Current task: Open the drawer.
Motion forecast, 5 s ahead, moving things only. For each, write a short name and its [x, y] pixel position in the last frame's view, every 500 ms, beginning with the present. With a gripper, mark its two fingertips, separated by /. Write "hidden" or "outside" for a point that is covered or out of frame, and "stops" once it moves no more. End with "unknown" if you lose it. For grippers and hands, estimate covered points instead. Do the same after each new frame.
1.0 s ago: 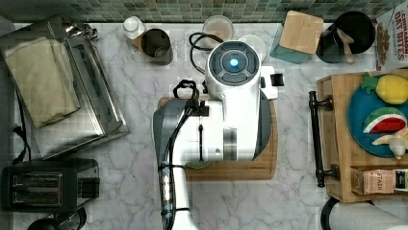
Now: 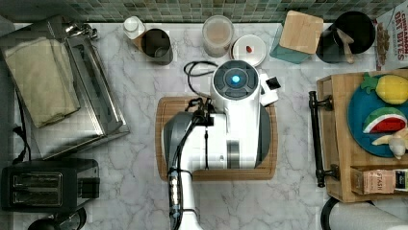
wooden drawer with black handle: [366, 138] [366, 138] [366, 138] [366, 138] [366, 138] [366, 138] [366, 138] [366, 138] [366, 138] [365, 138] [344, 139]
gripper: [250, 123]/[220, 113] [270, 124]/[239, 123] [309, 119]/[277, 119] [337, 121]/[305, 124] [341, 130]/[309, 133] [330, 138]/[302, 141] [325, 142]/[297, 144] [324, 134]/[297, 137] [320, 135]/[294, 136] [318, 135]/[292, 135] [296, 137]/[270, 135]

